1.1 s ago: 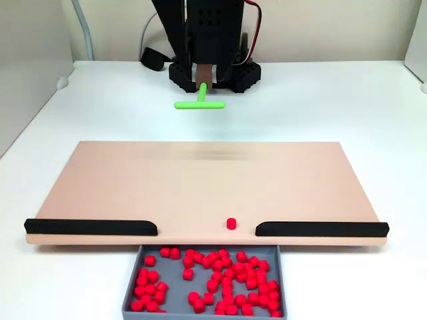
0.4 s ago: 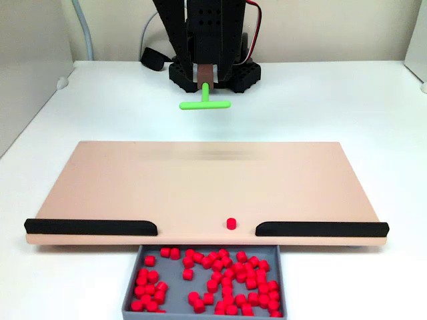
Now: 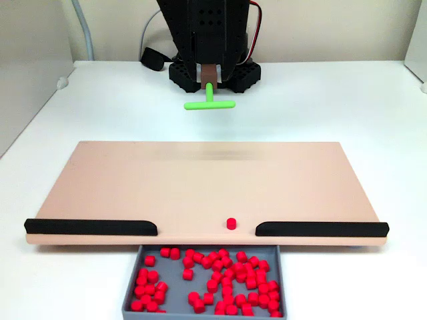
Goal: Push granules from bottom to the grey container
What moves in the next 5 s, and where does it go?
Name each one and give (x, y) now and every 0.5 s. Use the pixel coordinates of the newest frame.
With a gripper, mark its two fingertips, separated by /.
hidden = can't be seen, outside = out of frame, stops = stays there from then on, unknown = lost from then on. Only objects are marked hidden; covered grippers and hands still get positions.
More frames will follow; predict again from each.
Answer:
green T-shaped pusher with brown handle: (209, 91) (208, 91) (207, 94) (207, 96) (208, 111) (210, 138) (213, 166) (214, 186) (215, 193) (216, 201) (215, 214)
red cylindrical granule: (232, 224) (232, 224) (232, 224) (232, 224) (232, 224) (232, 224) (232, 224) (232, 224) (232, 224) (232, 230) (233, 244)
black robot gripper: (195, 81)/(222, 81) (194, 82)/(220, 82) (193, 84)/(220, 84) (193, 86)/(220, 86) (193, 98)/(221, 97) (196, 125)/(223, 124) (199, 151)/(226, 151) (201, 170)/(228, 170) (202, 177)/(230, 176) (202, 184)/(231, 184) (201, 195)/(231, 195)

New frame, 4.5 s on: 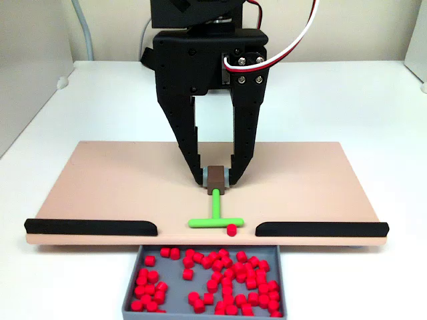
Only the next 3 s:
green T-shaped pusher with brown handle: (216, 201) (215, 214) (214, 225) (212, 225) (212, 173) (217, 91) (207, 79)
red cylindrical granule: (232, 230) (233, 244) (234, 255) stops
black robot gripper: (202, 184)/(231, 184) (201, 195)/(231, 195) (200, 204)/(231, 205) (197, 204)/(230, 205) (197, 156)/(230, 157) (202, 83)/(230, 84) (194, 73)/(222, 73)

